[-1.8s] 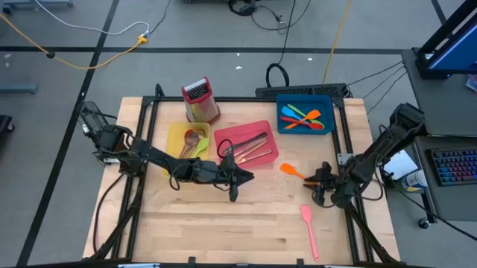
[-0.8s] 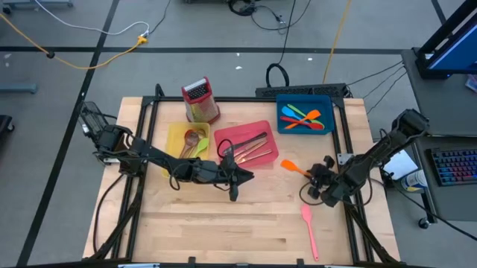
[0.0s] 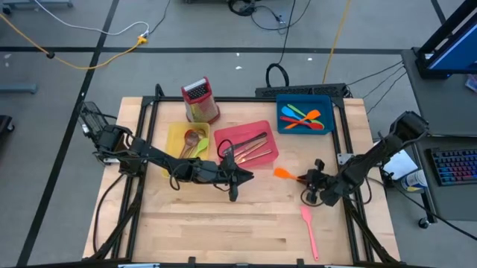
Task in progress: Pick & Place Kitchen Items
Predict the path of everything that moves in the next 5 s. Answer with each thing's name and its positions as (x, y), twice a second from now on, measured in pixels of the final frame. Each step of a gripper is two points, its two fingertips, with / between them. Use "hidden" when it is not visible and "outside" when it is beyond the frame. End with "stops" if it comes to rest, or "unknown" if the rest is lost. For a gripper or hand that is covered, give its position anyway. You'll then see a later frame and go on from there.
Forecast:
orange spatula: (296, 178) (288, 187) (287, 189) (287, 189) (287, 189) (287, 189) (286, 190) (286, 190) (285, 191) (284, 187) (283, 183)
robot's left gripper: (254, 174)/(254, 176) (254, 174)/(254, 176) (254, 177)/(254, 179) (259, 185)/(259, 191) (276, 186)/(275, 197) (273, 182)/(273, 193) (272, 180)/(272, 188) (272, 184)/(272, 184) (273, 186)/(273, 187) (275, 188)/(275, 188) (275, 183)/(275, 189)
robot's right gripper: (298, 182)/(298, 180) (288, 189)/(289, 186) (290, 184)/(290, 183) (287, 186)/(287, 185) (284, 187)/(284, 186) (281, 190)/(281, 188) (280, 190)/(280, 189) (280, 191)/(280, 188) (280, 192)/(280, 186) (280, 188)/(280, 187) (280, 187)/(280, 186)

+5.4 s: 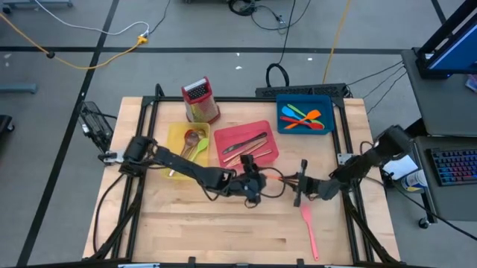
orange spatula: (282, 179) (288, 147) (303, 121) (303, 120) stops
robot's left gripper: (266, 169)/(268, 178) (249, 148)/(253, 158) (252, 155)/(254, 165) (252, 157)/(255, 167) stops
robot's right gripper: (278, 180)/(278, 179) (283, 147)/(283, 146) (297, 119)/(297, 118) (301, 113)/(301, 112) (298, 114)/(299, 113) (298, 114)/(298, 113) (297, 114)/(299, 112) (295, 109)/(299, 104) (284, 117)/(287, 112) (278, 148)/(279, 142) (278, 172)/(278, 166)

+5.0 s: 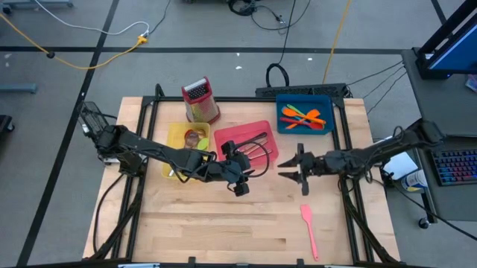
pink spatula: (310, 232) (310, 232) (310, 232) (310, 232) (310, 232) (310, 232) (309, 232) (308, 232) (306, 232) (303, 232) (300, 232)
robot's left gripper: (251, 159)/(254, 169) (251, 159)/(254, 168) (252, 159)/(255, 168) (260, 156)/(262, 166) (260, 140)/(263, 150) (260, 138)/(263, 148) (261, 140)/(264, 150) (261, 141)/(263, 151) (260, 141)/(262, 151) (259, 141)/(262, 151) (266, 179)/(264, 189)
robot's right gripper: (278, 172)/(278, 166) (275, 187)/(274, 180) (276, 198)/(276, 192) (278, 207)/(278, 201) (285, 218)/(287, 214) (305, 240)/(309, 237) (311, 249)/(314, 247) (311, 248)/(314, 246) (307, 235)/(310, 232) (308, 226)/(309, 225) (306, 226)/(307, 225)

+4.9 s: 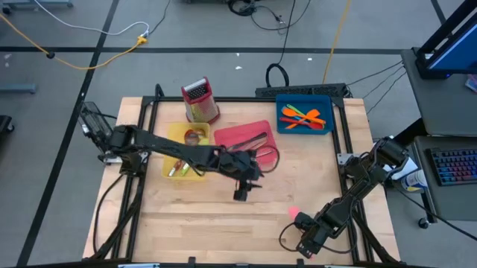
pink spatula: (300, 232) (298, 232) (297, 232) (291, 234) (287, 237) (287, 237) (286, 237) (285, 236) (285, 236) (285, 237) (288, 240)
robot's left gripper: (264, 174)/(262, 184) (280, 203)/(278, 211) (288, 200)/(287, 208) (282, 201)/(282, 209) (281, 201)/(280, 209) (277, 211)/(273, 219) (277, 214)/(271, 225) (277, 212)/(272, 224) (271, 219)/(267, 228) (271, 221)/(266, 231) (271, 222)/(267, 232)
robot's right gripper: (306, 226)/(307, 225) (306, 226)/(306, 225) (305, 225)/(305, 223) (300, 229)/(301, 225) (292, 229)/(293, 224) (292, 228)/(293, 223) (290, 226)/(290, 224) (286, 233)/(286, 227) (286, 229)/(286, 224) (283, 230)/(283, 228) (294, 242)/(295, 236)

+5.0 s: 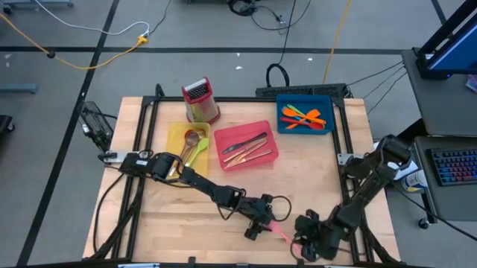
pink spatula: (288, 240) (288, 239) (288, 239) (288, 239) (288, 240) (287, 240) (288, 239) (288, 238) (288, 238) (288, 237) (293, 221)
robot's right gripper: (294, 242)/(295, 236) (303, 256)/(305, 251) (305, 249)/(306, 244) (306, 240)/(306, 239) (304, 241)/(304, 240) (302, 240)/(302, 239) (302, 241)/(302, 239) (295, 240)/(297, 233) (289, 232)/(291, 227) (288, 228)/(288, 227) (287, 229)/(287, 228)

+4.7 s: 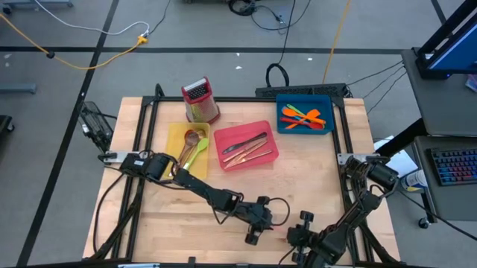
pink spatula: (288, 237) (296, 211) (304, 184) (307, 155) (302, 123) (301, 111) (302, 113) stops
robot's left gripper: (274, 226)/(273, 228) (272, 216)/(270, 226) (250, 180)/(250, 191) (236, 165)/(237, 176) (236, 164)/(237, 175) (236, 161)/(237, 172) (235, 160)/(238, 171) (232, 156)/(236, 166) (203, 140)/(203, 141) (175, 131)/(175, 131) (187, 162)/(187, 162)
robot's right gripper: (287, 228)/(287, 227) (289, 222)/(289, 221) (307, 177)/(307, 177) (314, 143)/(314, 143) (313, 124)/(313, 123) (307, 113)/(308, 113) (306, 115)/(308, 113) (300, 118)/(306, 113) (292, 116)/(295, 112) (293, 136)/(293, 136) (293, 153)/(293, 153)

